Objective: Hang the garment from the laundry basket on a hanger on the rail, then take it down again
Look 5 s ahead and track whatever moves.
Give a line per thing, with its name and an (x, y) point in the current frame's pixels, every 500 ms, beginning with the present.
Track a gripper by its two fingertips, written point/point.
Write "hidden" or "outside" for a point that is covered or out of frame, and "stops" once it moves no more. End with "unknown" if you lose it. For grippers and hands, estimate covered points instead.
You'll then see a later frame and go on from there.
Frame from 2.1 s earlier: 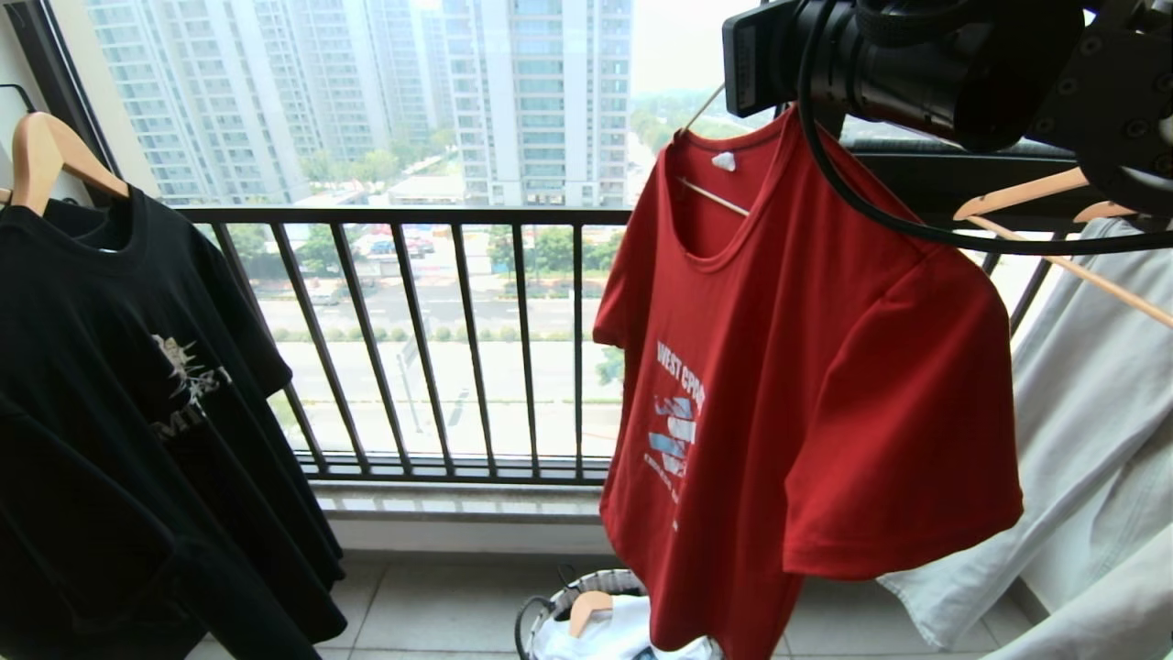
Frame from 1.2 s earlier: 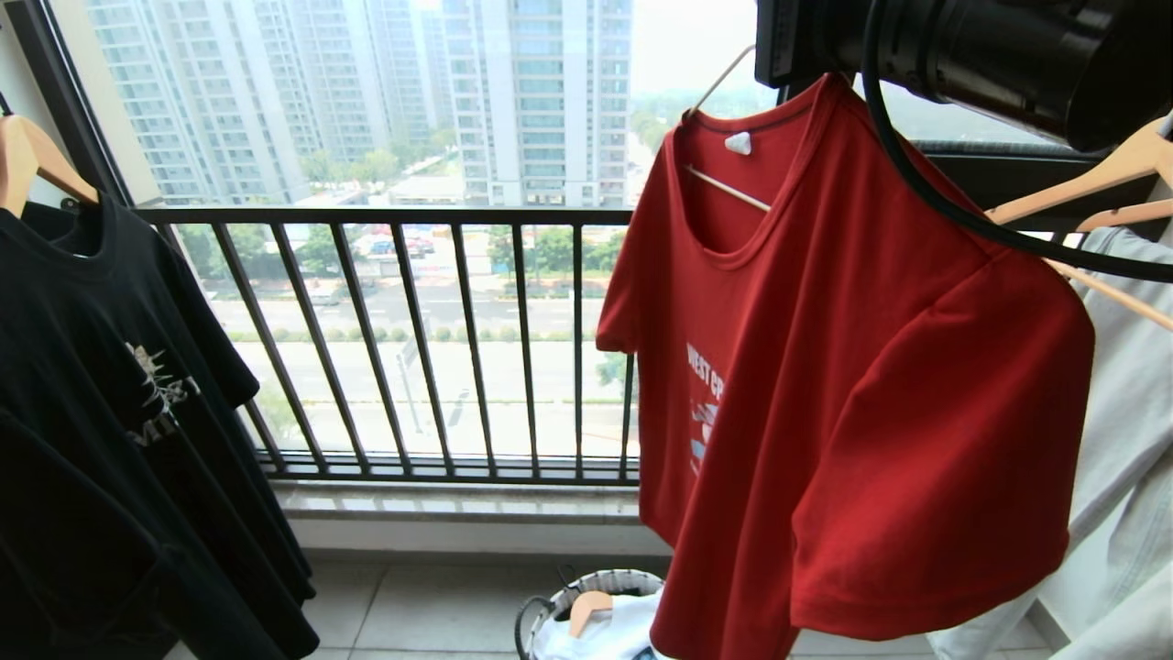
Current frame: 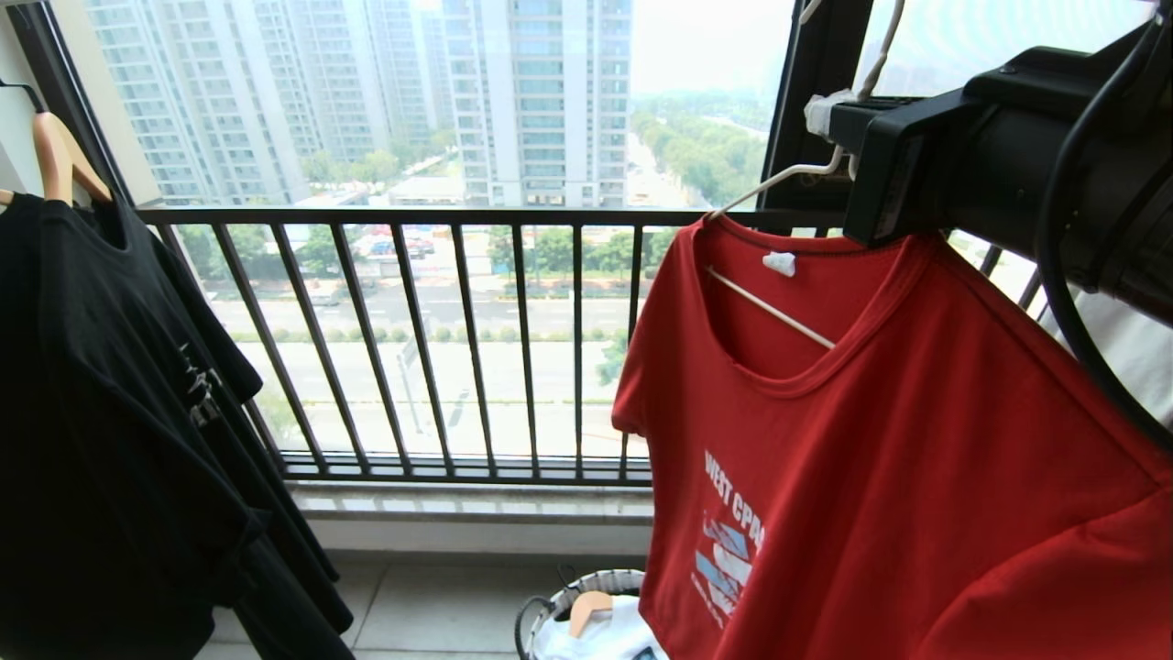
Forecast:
red printed T-shirt: (898, 504) (848, 568) (800, 569) (761, 559) (760, 560) (759, 564) (756, 560) (753, 546) (745, 533) (725, 527) (724, 532)
white wire hanger: (880, 247) (838, 360) (801, 385) (767, 390) (757, 401) (759, 405) (757, 399) (755, 390) (754, 379) (731, 390) (726, 396)
robot's left gripper: outside outside outside outside outside outside outside (195, 478)/(199, 479) (525, 394)/(528, 395) (564, 398)/(566, 398) (557, 411)/(589, 409)
robot's right gripper: (811, 119)/(818, 117) (768, 257)/(774, 255) (735, 323)/(739, 321) (723, 308)/(726, 307) (714, 323)/(717, 321) (717, 325)/(720, 324) (718, 321)/(721, 320) (717, 315)/(720, 314) (724, 308)/(727, 307) (707, 325)/(710, 325) (698, 335)/(701, 334)

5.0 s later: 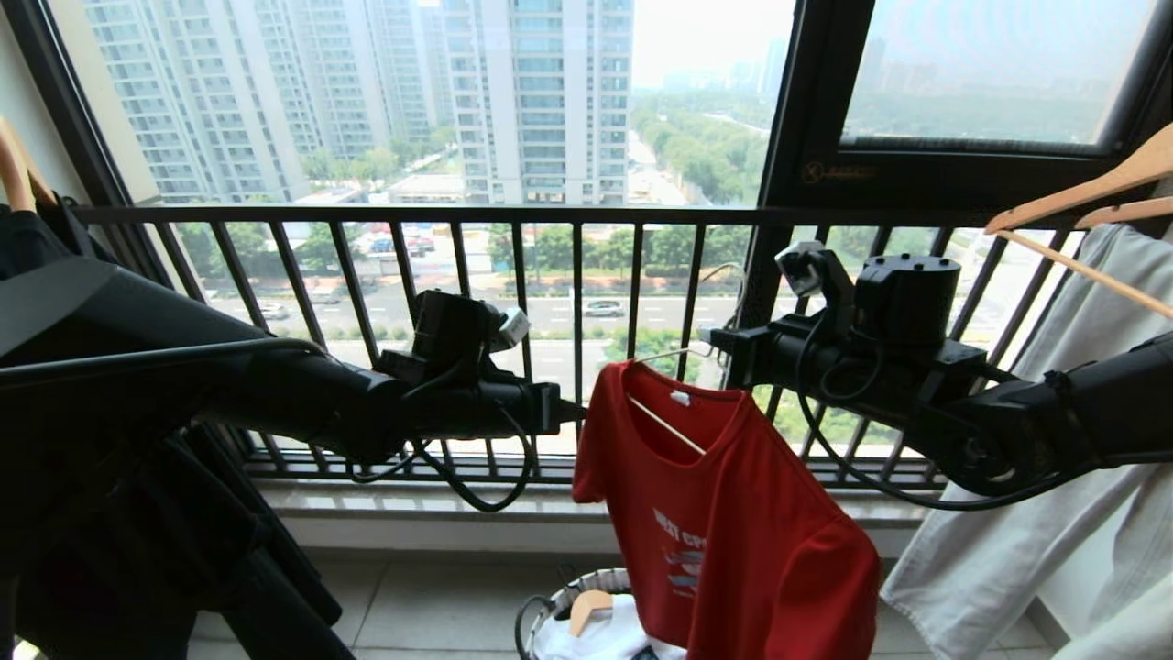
red printed T-shirt: (724, 532) (715, 539) (711, 543) (711, 544) (708, 546) (704, 544) (699, 541) (696, 539) (696, 537) (664, 508) (682, 517)
white wire hanger: (726, 396) (709, 406) (705, 408) (703, 410) (701, 411) (698, 409) (694, 406) (692, 403) stops
robot's left gripper: (557, 411)/(589, 409) (552, 408)/(610, 407) (535, 383)/(602, 384) (532, 384)/(601, 385) (526, 379)/(595, 381) (514, 372)/(583, 372) (519, 369)/(572, 369) (546, 373)/(549, 373) (548, 369)/(551, 369) (515, 349)/(518, 349) (532, 370)/(541, 370)
robot's right gripper: (698, 335)/(701, 334) (686, 341)/(689, 340) stops

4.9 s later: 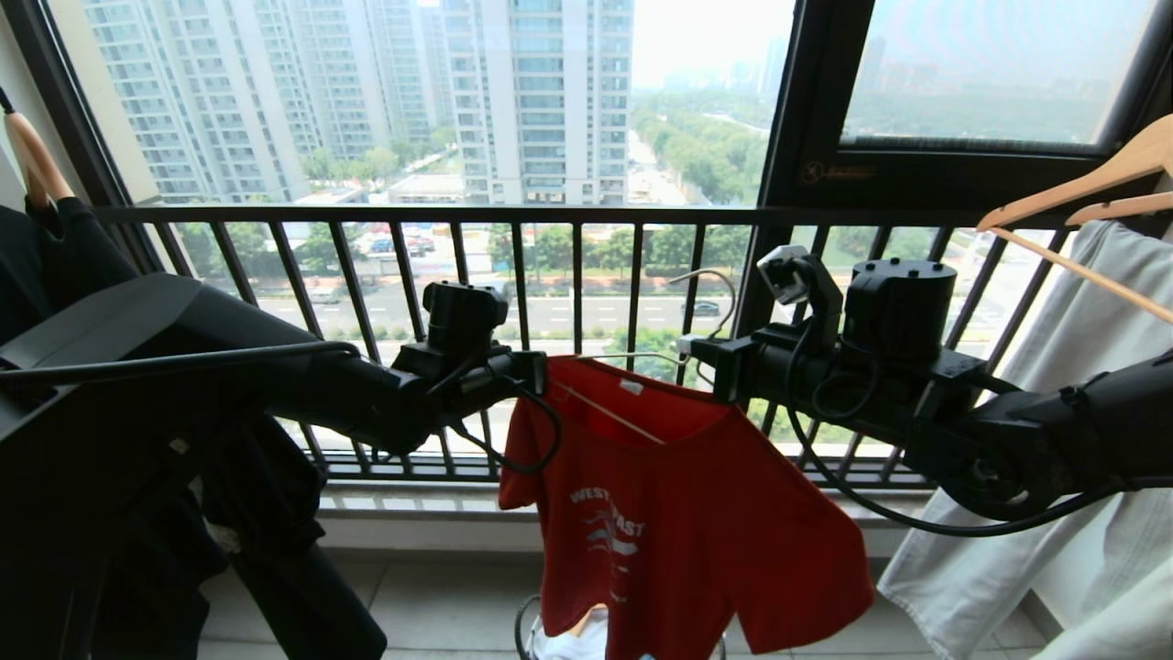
red printed T-shirt: (674, 511) (704, 532) (701, 535) (700, 529) (701, 524) (702, 522) (700, 519) (663, 492) (669, 495) (683, 505) (686, 509)
robot's left gripper: (523, 359)/(526, 359) (533, 384)/(573, 386) (521, 382)/(581, 388) (516, 369)/(583, 376) (519, 370)/(590, 377) (534, 371)/(574, 375) (552, 374)/(555, 374) (507, 335)/(509, 335) (503, 346)/(506, 346) (522, 381)/(525, 382) (561, 416)/(564, 416)

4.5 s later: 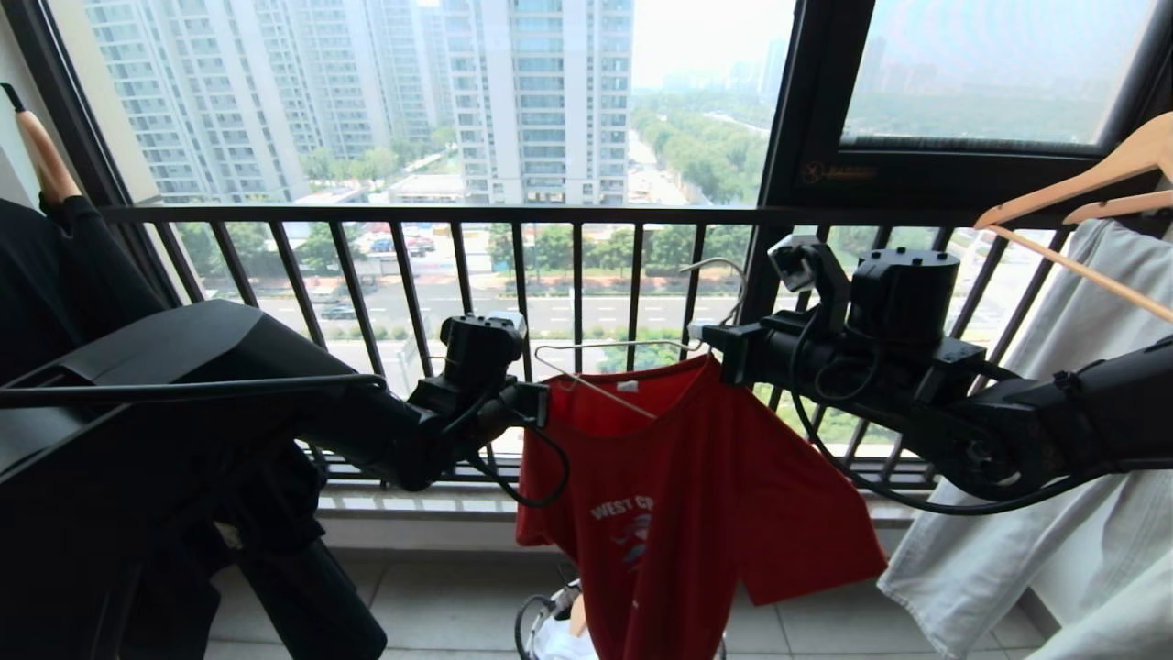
red printed T-shirt: (684, 506) (686, 509) (689, 512) (688, 512) (679, 507) (671, 501) (669, 499) (678, 499) (677, 501) (669, 501) (659, 499)
white wire hanger: (687, 378) (684, 381) (680, 385) (677, 385) (674, 381) (671, 377) (671, 373) (671, 369) (660, 368) (643, 361) (627, 348)
robot's left gripper: (524, 383)/(527, 383) (564, 418)/(566, 419) (578, 424)/(581, 424) (591, 421)/(593, 422) (578, 440)/(580, 441) (517, 383)/(519, 384) (504, 381)/(506, 381) (508, 395)/(510, 396) (550, 428)/(552, 429) (581, 440)/(583, 441) (569, 418)/(572, 419)
robot's right gripper: (693, 330)/(696, 329) (684, 342)/(687, 341) (668, 333)/(671, 333) (664, 324)/(666, 324) (668, 318)/(671, 318) (676, 322)/(679, 322) (678, 321)/(681, 321) (681, 316)/(684, 316) (670, 321)/(673, 321) (655, 317)/(658, 318) (654, 297)/(657, 298)

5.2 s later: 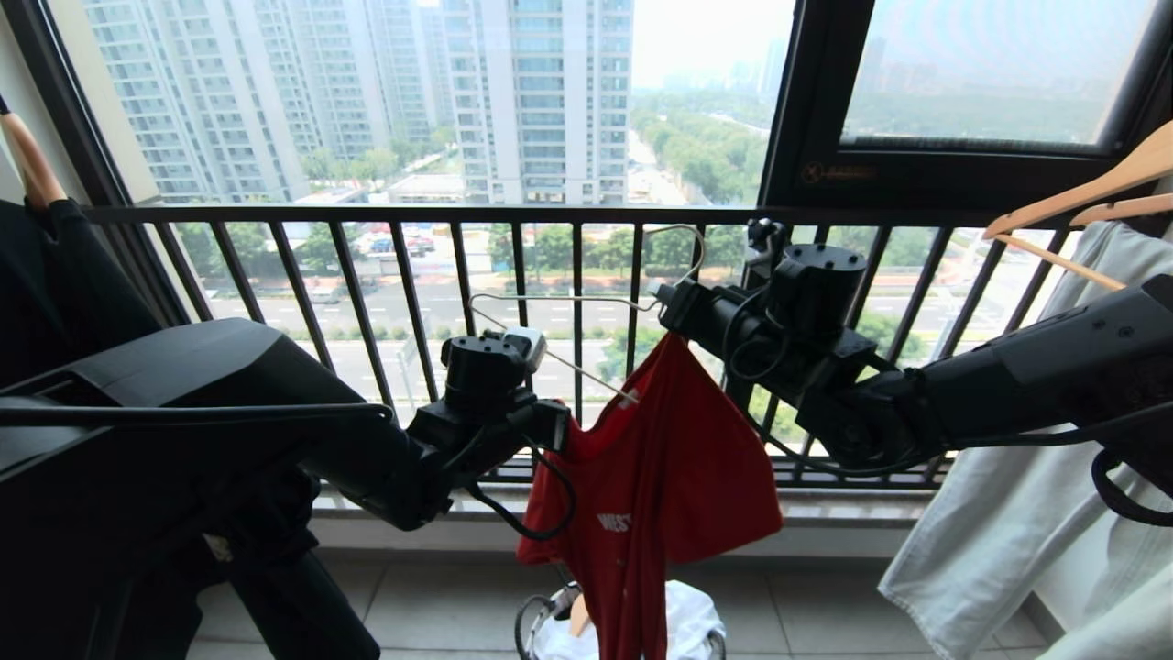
red printed T-shirt: (651, 499) (611, 523) (582, 551) (556, 577) (565, 572) (573, 583) (582, 599) (586, 608) (585, 620) stops
white wire hanger: (619, 345) (609, 341) (608, 332) (610, 324) (660, 337) (729, 310) (786, 288) (800, 284) (802, 280) (800, 290) (793, 331)
robot's left gripper: (553, 396)/(555, 397) (534, 391)/(537, 391) (555, 418)/(557, 419) (551, 411)/(553, 412) (550, 407)/(552, 408) (565, 420)/(567, 420) (587, 470)/(589, 471) (592, 479)/(594, 481) (582, 478)/(605, 493) (565, 481)/(603, 507) (541, 490)/(544, 492)
robot's right gripper: (648, 289)/(650, 290) (631, 291)/(634, 291) (631, 291)/(633, 292) (634, 279)/(637, 280) (675, 292)/(678, 292) (748, 264)/(751, 264) (793, 229)/(796, 229) (803, 221)/(807, 221) (805, 221)/(809, 222) (801, 229)/(805, 229) (776, 272)/(780, 272)

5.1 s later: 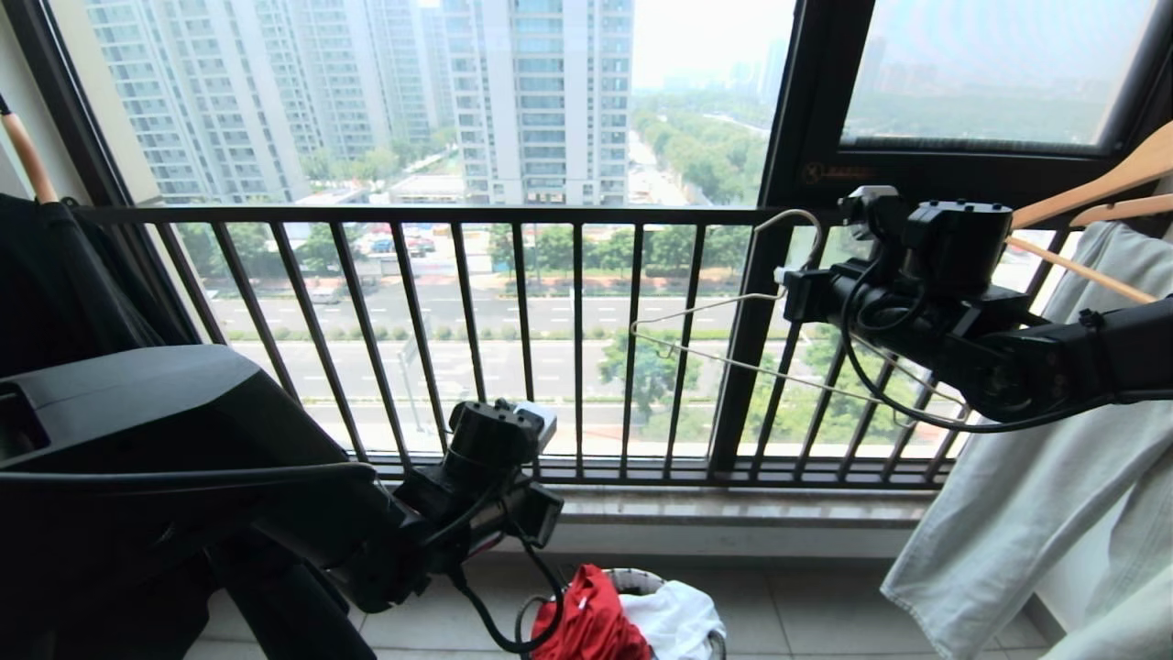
white wire hanger: (792, 337) (830, 354) (926, 326) (958, 264) (892, 206) (902, 177) (968, 163) (1037, 153) (1015, 154) (991, 168) (970, 177)
robot's left gripper: (536, 481)/(538, 483) (510, 415)/(512, 416) (481, 366)/(484, 366) (474, 329)/(477, 330) (455, 301)/(459, 302) (440, 289)/(444, 290) (439, 289)/(443, 290) (439, 287)/(442, 288) (435, 285)/(439, 286) (431, 279)/(435, 279) (429, 277)/(433, 278)
robot's right gripper: (775, 276)/(779, 276) (793, 297)/(797, 297) (897, 247)/(902, 247) (925, 182)/(932, 182) (861, 122)/(868, 123) (863, 81)/(870, 82) (1012, 57)/(1019, 59) (1045, 46)/(1052, 47) (1019, 52)/(1026, 53) (984, 72)/(991, 73) (958, 102)/(965, 103)

